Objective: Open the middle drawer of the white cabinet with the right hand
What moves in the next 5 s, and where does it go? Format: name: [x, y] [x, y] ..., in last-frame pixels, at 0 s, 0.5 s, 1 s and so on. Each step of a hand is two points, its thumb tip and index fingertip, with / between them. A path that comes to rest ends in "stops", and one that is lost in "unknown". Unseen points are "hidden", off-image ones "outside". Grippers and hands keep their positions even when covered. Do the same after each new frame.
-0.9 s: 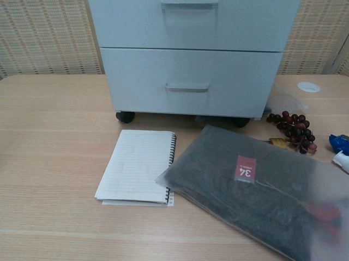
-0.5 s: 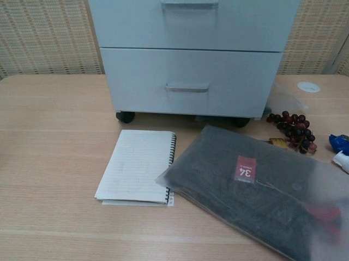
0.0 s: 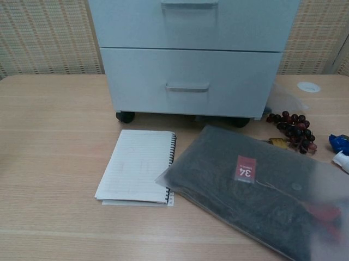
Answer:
white cabinet drawer: [194, 19] [194, 19] [194, 19] [194, 19] [194, 19] [193, 21] [193, 24] [192, 27] [191, 31] [190, 34] [190, 38]
black five-fingered robot hand: outside [341, 40]/[301, 5] [278, 23]/[247, 0] [250, 22]/[220, 0] [232, 20]/[208, 2] [228, 26]/[207, 6] [230, 30]/[206, 10] [231, 35]/[204, 14] [231, 38]/[202, 20] [230, 41]/[198, 24] [230, 45]/[194, 28]

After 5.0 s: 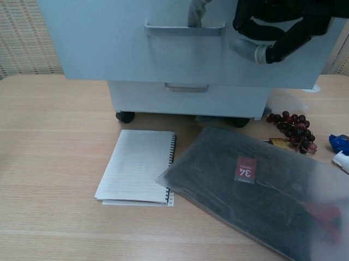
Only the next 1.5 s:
black five-fingered robot hand: [230, 45]/[194, 28] [234, 51]/[194, 33] [248, 20]/[192, 0] outside

